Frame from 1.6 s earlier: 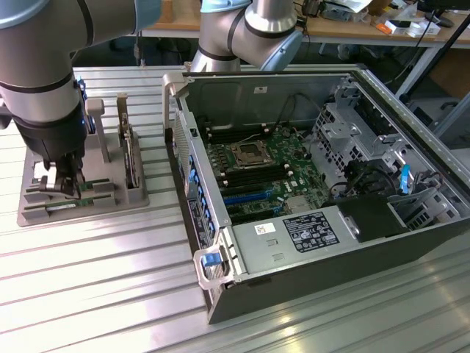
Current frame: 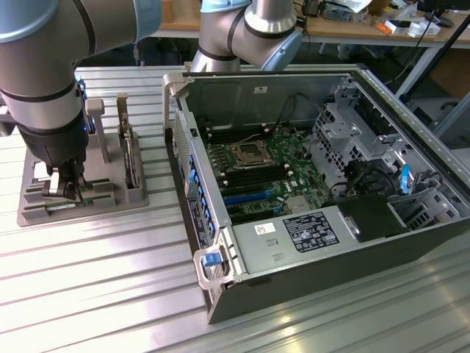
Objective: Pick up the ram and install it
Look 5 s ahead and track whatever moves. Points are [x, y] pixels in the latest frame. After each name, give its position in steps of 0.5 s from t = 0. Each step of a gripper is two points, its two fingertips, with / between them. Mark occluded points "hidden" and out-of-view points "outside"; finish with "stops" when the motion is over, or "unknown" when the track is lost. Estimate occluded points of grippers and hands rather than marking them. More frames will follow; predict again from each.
gripper: [79, 187]/[76, 200] [79, 188]/[76, 201] [80, 189]/[77, 202] [80, 190]/[77, 203] [81, 192]/[78, 204] [81, 193]/[78, 206] [79, 195]/[79, 207] [79, 193]/[80, 205] [79, 193]/[80, 205] [79, 193]/[80, 205] [79, 199]/[79, 199]

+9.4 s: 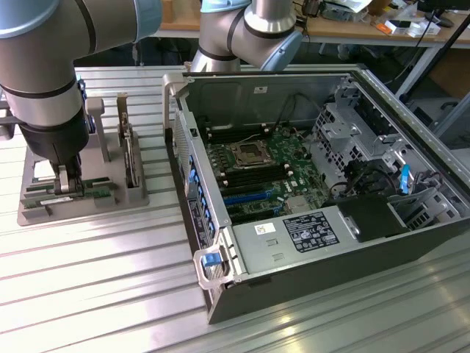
green RAM stick: [65, 198] [65, 197] [64, 196] [64, 195] [64, 194] [64, 194] [63, 194] [63, 194] [62, 192] [62, 190] [61, 188]
gripper: [77, 192]/[77, 193] [76, 191]/[76, 192] [76, 190]/[76, 191] [75, 189]/[75, 190] [75, 188]/[75, 189] [75, 188]/[75, 189] [75, 188]/[75, 189] [75, 187]/[75, 188] [74, 186]/[74, 187] stops

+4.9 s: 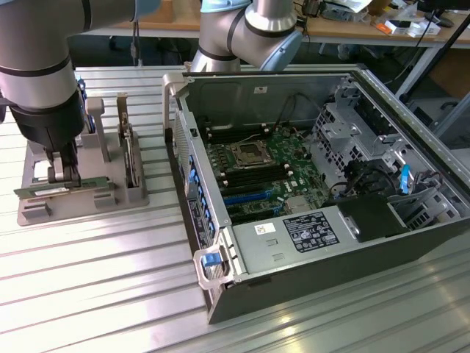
green RAM stick: [61, 188] [60, 186] [59, 184] [57, 181] [56, 178] [55, 176] [54, 174] [53, 172] [53, 171] stops
gripper: [73, 183]/[73, 183] [72, 181]/[72, 182] [71, 178]/[71, 179] [70, 175]/[70, 175] [69, 172]/[69, 173] [68, 170]/[68, 171] [68, 168]/[68, 169] [67, 166]/[67, 167] [66, 164]/[66, 165] stops

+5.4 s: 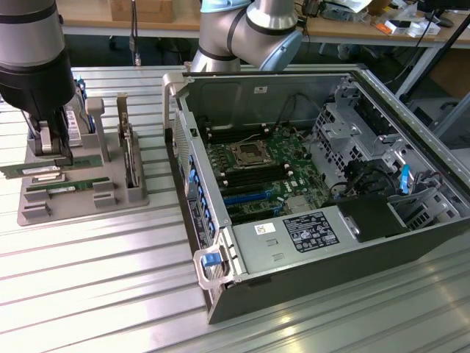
green RAM stick: [51, 167] [50, 166] [50, 165] [49, 164] [49, 163] [48, 161] [47, 160] [47, 159] [46, 157] stops
gripper: [65, 161]/[65, 162] [64, 160]/[64, 161] [64, 159]/[64, 160] [63, 158]/[63, 159] [63, 157]/[63, 158] [63, 156]/[63, 157] [62, 155]/[62, 156] [61, 153]/[61, 154] [61, 151]/[61, 152] stops

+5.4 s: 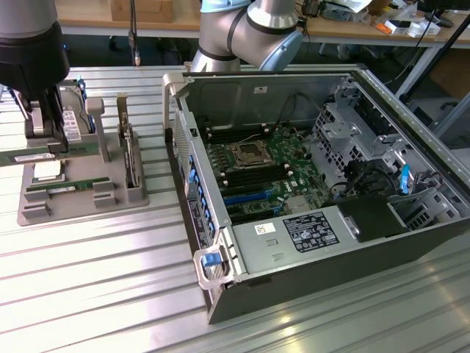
green RAM stick: [44, 154] [43, 152] [42, 151] [42, 151] [42, 150] [41, 149] [41, 148] [40, 147] [40, 145] stops
gripper: [59, 148]/[59, 149] [59, 147]/[59, 148] [59, 146]/[59, 146] [58, 145]/[58, 145] [58, 144]/[58, 144] [57, 143]/[57, 144] [57, 142]/[57, 143] [56, 140]/[56, 141] [56, 138]/[56, 139] stops

